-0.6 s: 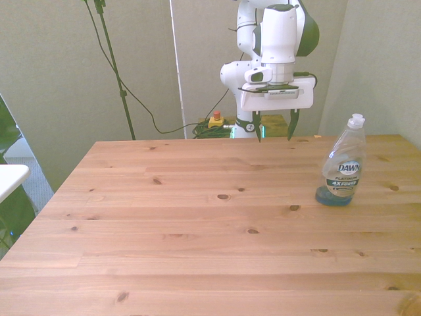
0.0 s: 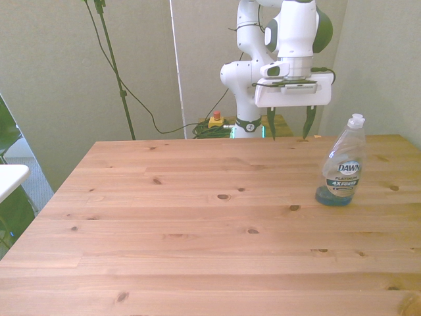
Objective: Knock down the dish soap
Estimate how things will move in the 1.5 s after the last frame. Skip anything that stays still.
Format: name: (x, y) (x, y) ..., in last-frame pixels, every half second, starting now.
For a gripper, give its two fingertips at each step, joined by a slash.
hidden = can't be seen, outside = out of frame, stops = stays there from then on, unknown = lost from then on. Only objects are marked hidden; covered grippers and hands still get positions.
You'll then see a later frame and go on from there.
clear dish soap bottle: (343, 169) (343, 169) (346, 172) (356, 228)
gripper: (279, 137)/(307, 135) (298, 146)/(321, 147) (331, 153)/(343, 153) (340, 176)/(340, 176)

